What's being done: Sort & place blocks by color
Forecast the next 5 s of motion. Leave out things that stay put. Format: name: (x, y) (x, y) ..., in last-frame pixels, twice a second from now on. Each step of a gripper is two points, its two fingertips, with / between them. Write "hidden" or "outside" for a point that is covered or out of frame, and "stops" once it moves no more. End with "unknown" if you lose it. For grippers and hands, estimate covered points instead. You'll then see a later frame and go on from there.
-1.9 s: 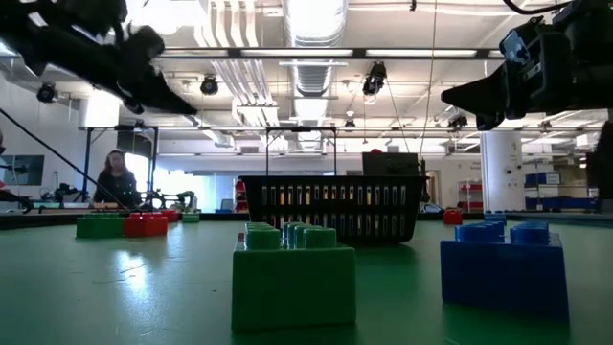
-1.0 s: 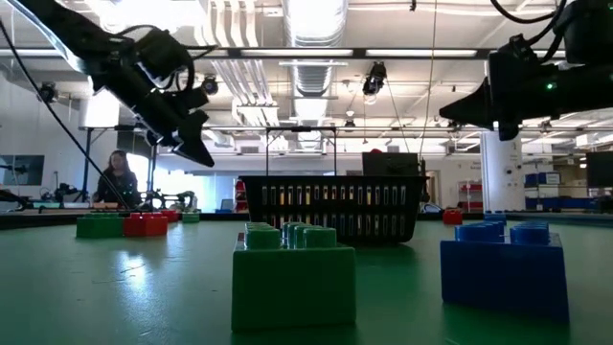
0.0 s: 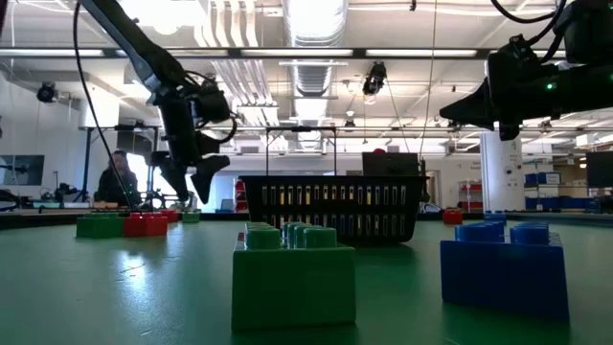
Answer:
green toy block: (191, 217) (191, 217) (191, 217) (191, 217) (188, 218) (187, 218) (186, 218) (205, 218) (205, 218) (181, 219) (181, 220)
robot's left gripper: (186, 197)/(202, 200) (196, 204)/(212, 205) (191, 199)/(200, 203) (194, 203)/(202, 207) (187, 209)/(193, 214) (181, 198)/(188, 203) (179, 212)/(185, 217) (198, 210)/(202, 211) (199, 210)/(202, 209) (171, 192)/(183, 187) (170, 205)/(191, 205)

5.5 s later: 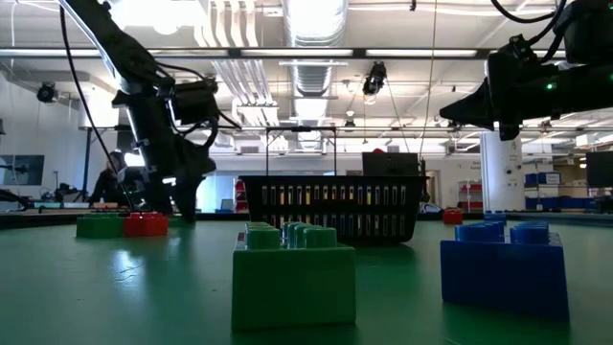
green toy block: (180, 220) (238, 187) (299, 170) hidden hidden hidden hidden hidden hidden hidden hidden
red toy block: (452, 217) (452, 217) (452, 217) (452, 217) (452, 217) (452, 217) (452, 217) (450, 217) (445, 217) (443, 218) (439, 218)
robot's left gripper: (172, 221)/(188, 221) (250, 172)/(258, 169) (303, 174)/(310, 173) (305, 192)/(315, 189) (302, 165)/(309, 162) (261, 138)/(262, 136) (238, 130)/(238, 129) stops
robot's right gripper: (441, 113)/(441, 113) (441, 113)/(441, 113) (441, 113)/(441, 113) (441, 113)/(441, 113) (441, 113)/(441, 113) (440, 107)/(440, 107) (435, 148)/(437, 148) (445, 191)/(462, 190) (445, 212)/(469, 208) (445, 216)/(463, 213) (442, 220)/(461, 217)

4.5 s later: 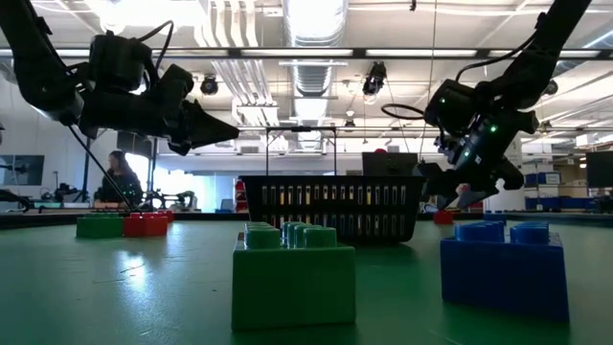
red toy block: (443, 218) (439, 218) (430, 218) (428, 219) (428, 219) (427, 218) (371, 148) (310, 179) hidden hidden hidden
robot's right gripper: (445, 216)/(463, 213) (442, 220)/(461, 217) (427, 210)/(438, 207) (414, 195)/(432, 200) (419, 216)/(439, 216) (418, 221)/(428, 221) (362, 148)/(368, 152) (303, 185)/(309, 186) (295, 182)/(301, 182) (318, 197)/(323, 196) (319, 199)/(325, 198)

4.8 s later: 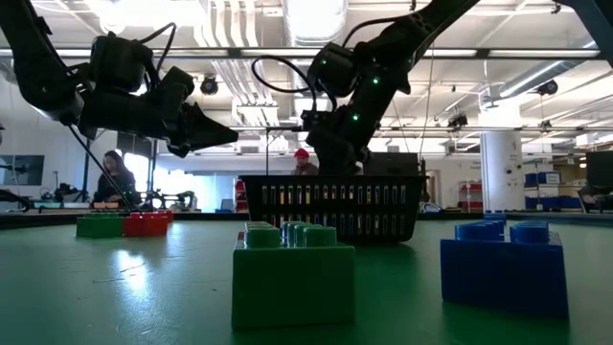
robot's left gripper: (237, 137)/(237, 136) (237, 137)/(237, 136) (237, 137)/(237, 136) (238, 148)/(238, 147) (241, 151)/(241, 151) (244, 147)/(244, 146) (248, 138)/(248, 137) (221, 132)/(220, 131) (168, 130)/(159, 123) (84, 111)/(54, 96) outside
robot's right gripper: (318, 197)/(324, 196) (321, 196)/(328, 194) (334, 187)/(337, 186) (361, 148)/(361, 148) (390, 129)/(390, 130) (411, 142)/(411, 142) (413, 143)/(413, 144) (414, 147)/(414, 147) (414, 148)/(414, 148) (417, 156)/(417, 156) (418, 158)/(418, 159)

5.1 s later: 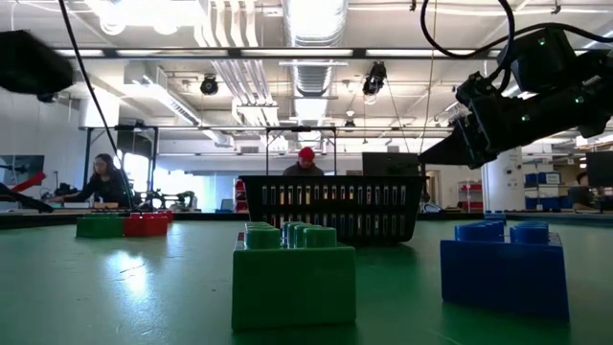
blue toy block: hidden hidden hidden hidden hidden hidden hidden hidden (294, 77) (327, 121) (342, 149)
robot's left gripper: outside outside outside outside outside outside outside (139, 98)/(120, 84) (301, 89)/(301, 80) (328, 128)/(332, 124) (342, 154)/(347, 152)

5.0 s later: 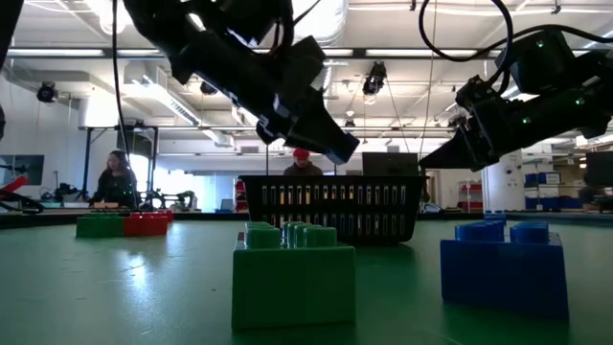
blue toy block: (342, 149) (344, 152) (343, 157) (336, 164) hidden hidden hidden hidden hidden hidden hidden
robot's left gripper: (342, 154)/(347, 152) (345, 157)/(351, 155) (347, 158)/(353, 155) (336, 159)/(338, 155) (329, 199)/(331, 199) (333, 142)/(333, 136) (292, 92)/(291, 89) (254, 104)/(254, 104) (250, 113)/(250, 113) stops
robot's right gripper: (420, 164)/(420, 164) (420, 164)/(420, 164) (420, 164)/(420, 165) (420, 165)/(420, 165) (421, 166)/(421, 166) (421, 166)/(421, 166) (421, 166)/(421, 166) (413, 156)/(413, 156) (456, 186)/(473, 184) (481, 198)/(511, 201) (487, 214)/(516, 215)

